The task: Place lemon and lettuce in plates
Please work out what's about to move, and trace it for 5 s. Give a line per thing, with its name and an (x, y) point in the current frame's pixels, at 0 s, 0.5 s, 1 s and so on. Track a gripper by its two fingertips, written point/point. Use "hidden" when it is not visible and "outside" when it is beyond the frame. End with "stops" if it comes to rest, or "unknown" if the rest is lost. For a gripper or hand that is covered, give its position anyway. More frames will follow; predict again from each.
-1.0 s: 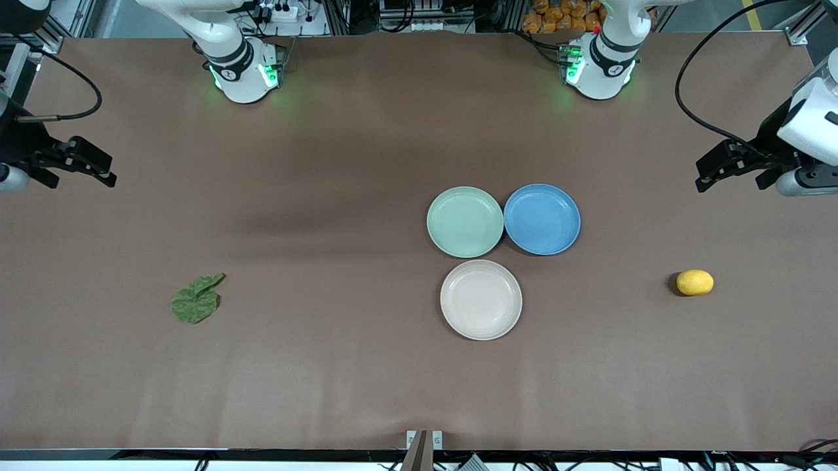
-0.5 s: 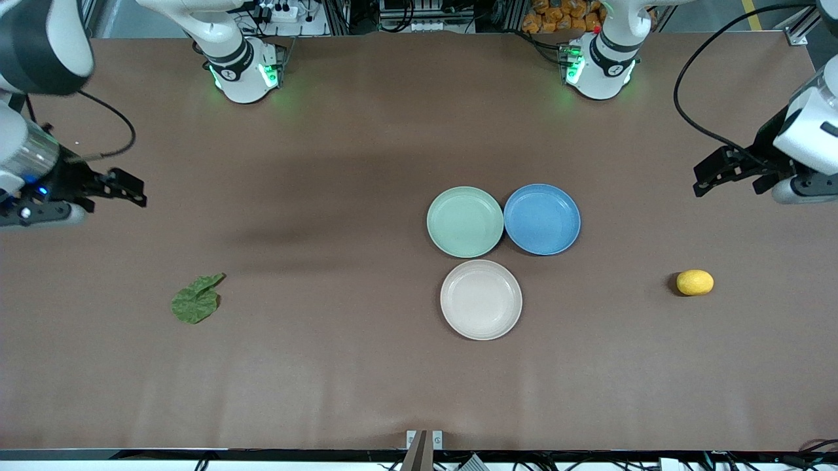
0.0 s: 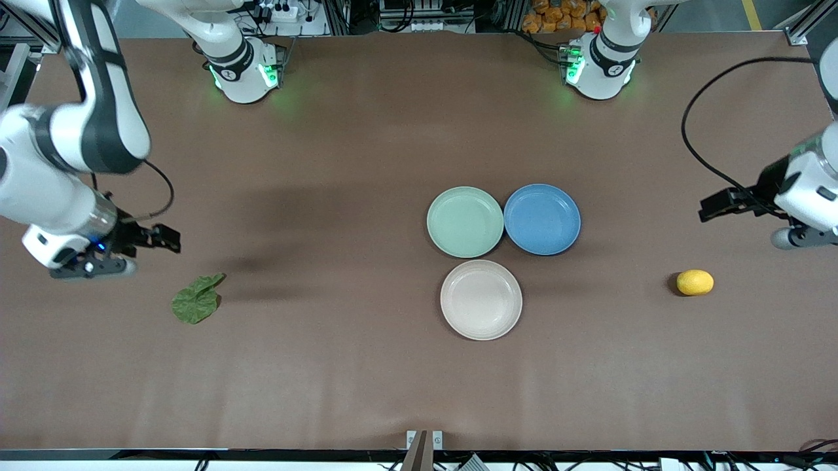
green lettuce leaf: (196, 300) (196, 300) (196, 300) (198, 302) (206, 305) (278, 294) (390, 244) (435, 227) (459, 223) stops
yellow lemon: (695, 283) (695, 283) (695, 283) (693, 283) (690, 284) (695, 289) (686, 299) (627, 310) (561, 305) (517, 302) (493, 295)
robot's left gripper: (704, 219)/(753, 213) (705, 256)/(744, 248) (689, 272)/(720, 258) (684, 287)/(708, 267) (676, 292)/(698, 272) (682, 296)/(701, 279) (672, 304)/(695, 290) (605, 310)/(632, 302) (538, 303)/(566, 296) (498, 300)/(525, 293) (472, 293)/(503, 287)
robot's right gripper: (137, 256)/(178, 252) (171, 288)/(206, 286) (184, 291)/(211, 289) (198, 292)/(200, 292) (198, 294)/(199, 294) (275, 279)/(276, 279) (387, 230)/(388, 231) (446, 210)/(447, 211) (461, 209)/(465, 210) (441, 208)/(471, 220) (375, 189)/(418, 199)

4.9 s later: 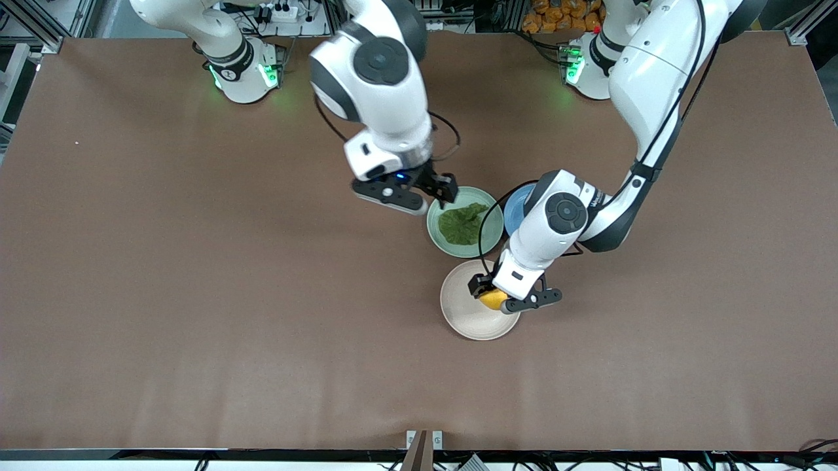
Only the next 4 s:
robot's left gripper: (476, 295)/(503, 289) (485, 304)/(518, 295) (554, 316)/(586, 299) (585, 274)/(614, 251) (591, 229)/(620, 209) (624, 222)/(659, 205) (653, 207)/(698, 194) (682, 163)/(734, 157) (680, 161)/(733, 155)
robot's right gripper: (399, 193)/(440, 205) (286, 184)/(335, 189) (170, 190)/(224, 190) (108, 197)/(162, 201) (84, 201)/(137, 207) (69, 203)/(120, 209) (65, 204)/(114, 212) (59, 203)/(107, 211) (57, 201)/(106, 209)

